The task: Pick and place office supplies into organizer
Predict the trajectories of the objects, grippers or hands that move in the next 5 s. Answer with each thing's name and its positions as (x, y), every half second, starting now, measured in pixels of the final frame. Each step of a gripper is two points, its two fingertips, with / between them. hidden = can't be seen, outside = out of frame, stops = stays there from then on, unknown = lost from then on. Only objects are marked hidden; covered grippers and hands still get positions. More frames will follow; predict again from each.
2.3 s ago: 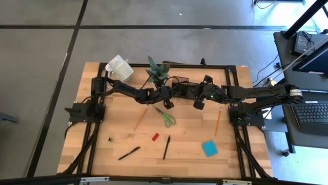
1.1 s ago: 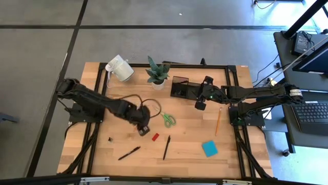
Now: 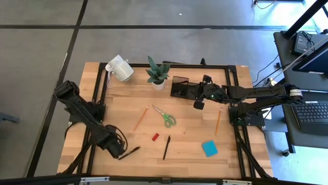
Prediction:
robot's left gripper: (106, 145)/(110, 146) (105, 143)/(109, 144) (108, 144)/(111, 144) (110, 145)/(111, 145) (138, 125)/(138, 125) (170, 98)/(170, 98) (177, 91)/(177, 91) (174, 90)/(174, 90) stops

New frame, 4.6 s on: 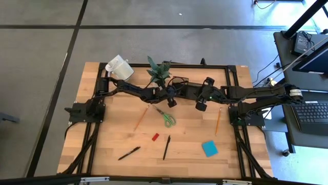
robot's left gripper: (174, 90)/(174, 90) (173, 90)/(174, 91) (170, 92)/(171, 95) (162, 106)/(162, 110) (158, 107)/(158, 109) stops
robot's right gripper: (194, 93)/(196, 89) (194, 93)/(196, 89) (195, 94)/(196, 89) (194, 98)/(195, 93) (190, 104)/(191, 99) (182, 112)/(183, 108) (175, 119)/(176, 114) (178, 117)/(179, 114) (179, 116)/(181, 113) (177, 119)/(179, 117) (178, 118)/(179, 117)

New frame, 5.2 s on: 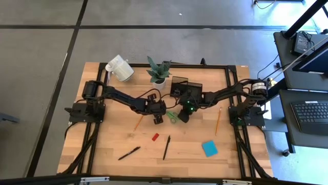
green-handled scissors: (169, 114) (174, 103) (179, 92) (184, 83) (186, 82) hidden hidden hidden (185, 82) stops
robot's left gripper: (160, 108)/(160, 109) (160, 105)/(160, 107) (147, 103)/(149, 105) (141, 102)/(142, 104) (141, 101)/(142, 103) (141, 101)/(142, 103) (141, 101)/(142, 103) (142, 106)/(143, 107) (141, 122)/(142, 124) (133, 126)/(135, 127) (135, 129)/(137, 130)
robot's right gripper: (178, 117)/(178, 116) (182, 111)/(182, 110) (186, 99)/(186, 98) (194, 77)/(194, 76) (196, 74)/(195, 73) (192, 76)/(192, 76) (191, 78)/(189, 75) (192, 82)/(191, 75) (186, 102)/(185, 94) (183, 105)/(182, 97) (183, 105)/(182, 97)

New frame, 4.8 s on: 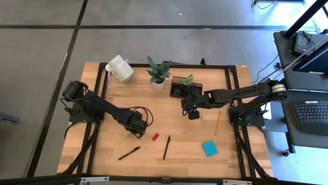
orange pencil: (141, 118) (141, 118) (141, 118) hidden hidden (160, 122) (161, 122) (161, 122) (165, 120) (173, 105) (183, 88)
robot's left gripper: (133, 128)/(135, 130) (137, 128)/(139, 130) (137, 131)/(139, 132) (136, 131)/(136, 131) (140, 127)/(140, 127) (145, 124)/(145, 125) (148, 124)/(148, 124) (148, 124)/(148, 124) (151, 119)/(151, 123) (144, 114)/(146, 117) (143, 116)/(145, 120)
robot's right gripper: (183, 105)/(182, 97) (183, 105)/(182, 97) (183, 105)/(182, 97) (182, 108)/(183, 99) (179, 117)/(180, 109) (177, 119)/(177, 113) (171, 122)/(170, 117) (171, 121)/(171, 120) (172, 120)/(172, 119) (182, 101)/(182, 100) (197, 79)/(197, 78)

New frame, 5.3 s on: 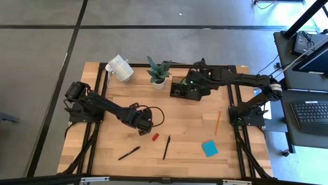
robot's left gripper: (144, 116)/(145, 119) (144, 116)/(145, 119) (144, 116)/(145, 119) (144, 117)/(145, 120) (153, 123)/(155, 126) (158, 132)/(159, 137) (155, 133)/(157, 139) (157, 133)/(160, 138) (154, 134)/(157, 138) (156, 134)/(157, 135) (158, 131)/(159, 133)
robot's right gripper: (197, 77)/(197, 76) (191, 80)/(191, 79) (189, 80)/(188, 78) (186, 78)/(185, 75) (189, 86)/(189, 79) (196, 101)/(197, 94) (197, 104)/(197, 97) stops

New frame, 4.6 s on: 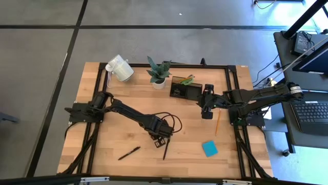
robot's left gripper: (157, 133)/(157, 135) (158, 131)/(159, 133) (165, 121)/(166, 123) (178, 97)/(179, 98) (179, 89)/(179, 91) (179, 90)/(180, 94) (178, 95)/(179, 99) (170, 132)/(172, 136) (168, 143)/(170, 147) (163, 151)/(166, 155) (163, 156)/(166, 159)
robot's right gripper: (196, 103)/(197, 97) (197, 104)/(197, 97) (197, 103)/(197, 97) (204, 99)/(206, 93) (205, 99)/(207, 93) (205, 99)/(207, 93) (205, 99)/(207, 93) (205, 99)/(207, 93) (203, 99)/(205, 93) stops

